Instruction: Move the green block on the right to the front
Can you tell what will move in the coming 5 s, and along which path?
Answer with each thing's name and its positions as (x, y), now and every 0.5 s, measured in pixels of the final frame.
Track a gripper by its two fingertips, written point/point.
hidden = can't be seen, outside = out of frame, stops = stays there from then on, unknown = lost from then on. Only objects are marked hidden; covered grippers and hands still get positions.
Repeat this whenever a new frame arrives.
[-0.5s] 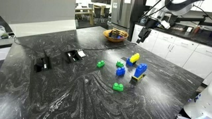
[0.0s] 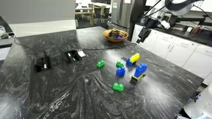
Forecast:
gripper: (142, 42)/(138, 43) (141, 42)/(138, 43) (133, 47)/(130, 50) (131, 46)/(128, 49) (130, 48)/(126, 51) (126, 53)/(121, 57) (124, 58)/(118, 62) (123, 60)/(118, 65) (123, 63)/(118, 67) (121, 64)/(117, 67) (119, 64)/(117, 65)

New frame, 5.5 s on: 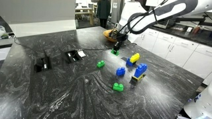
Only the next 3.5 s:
green toy block: (115, 52) (107, 53) (103, 68) (105, 82) (107, 90) (108, 95) (109, 96) (109, 96)
gripper: (117, 52)/(115, 53) (108, 52)/(108, 55) (104, 66)/(105, 69) (105, 79)/(108, 82) (106, 89)/(111, 92) (106, 91)/(111, 94) (103, 85)/(113, 91) (103, 84)/(113, 92)

